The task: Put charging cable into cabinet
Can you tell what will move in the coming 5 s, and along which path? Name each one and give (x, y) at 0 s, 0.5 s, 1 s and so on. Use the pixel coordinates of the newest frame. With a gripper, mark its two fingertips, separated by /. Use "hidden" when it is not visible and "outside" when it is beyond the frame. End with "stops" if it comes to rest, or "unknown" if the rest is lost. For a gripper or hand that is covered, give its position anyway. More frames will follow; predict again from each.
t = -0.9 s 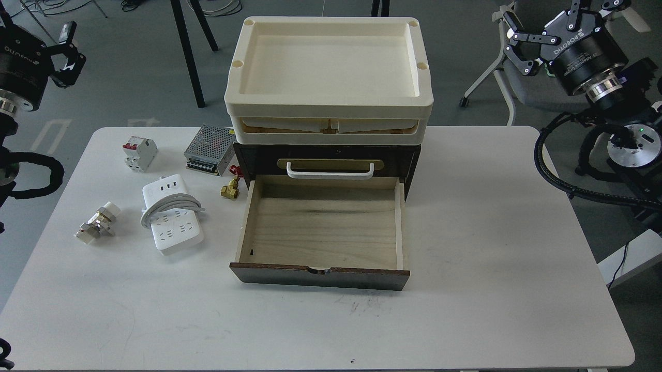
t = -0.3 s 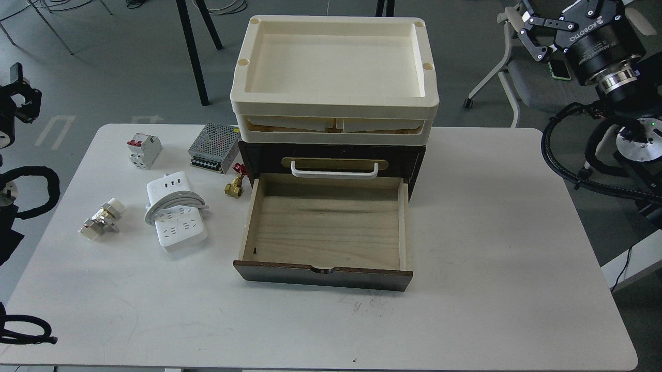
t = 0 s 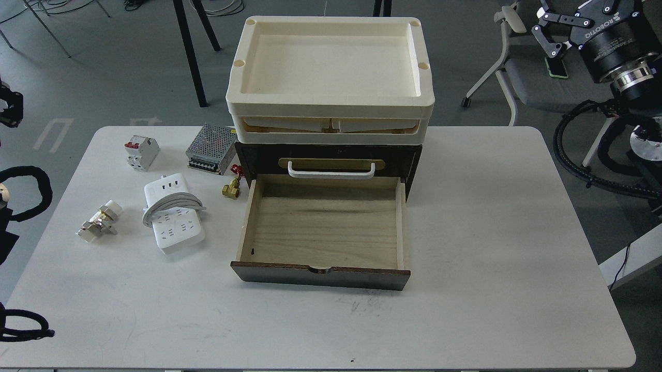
white power strip with coiled cable: (173, 214) (173, 214) (173, 214) (173, 214) (173, 214) (173, 214) (173, 214) (173, 212) (177, 203) (144, 192) (213, 193)
robot's left gripper: outside outside outside/(47, 41) outside (175, 222)/(147, 194) (167, 217)/(138, 197) (172, 220)/(145, 204) (166, 214)/(154, 206) (163, 212)/(163, 212) (125, 194)/(125, 194) (186, 203)/(186, 203)
robot's right gripper: outside outside outside outside outside/(607, 15) outside/(611, 25) outside/(611, 36) outside/(612, 41) outside/(613, 43) outside/(626, 39) outside/(626, 44)

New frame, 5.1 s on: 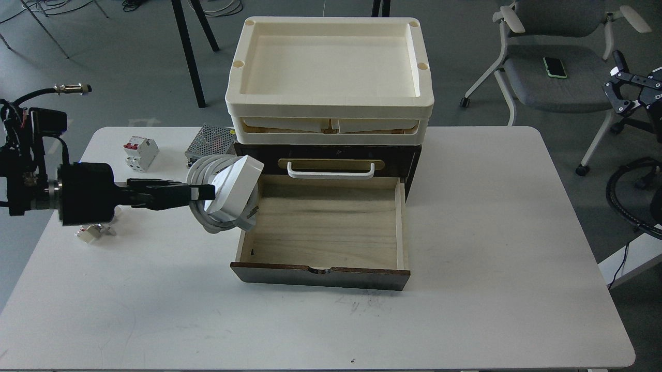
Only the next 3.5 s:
white power strip with coiled cable: (225, 193) (291, 192) (299, 213) (294, 219) (321, 221) (332, 222) (335, 230) (337, 237)
robot's left gripper: (209, 196)/(209, 196) (276, 194)/(276, 194) (284, 216)/(284, 216) (276, 222)/(276, 222) (304, 225)/(304, 225) (311, 227)/(310, 227) (320, 225)/(311, 228) (308, 185)/(292, 203)
robot's right gripper: outside/(627, 45) outside/(628, 50) outside/(630, 52) outside/(630, 54) outside/(631, 59) outside/(635, 62) outside/(636, 64) outside/(638, 66)

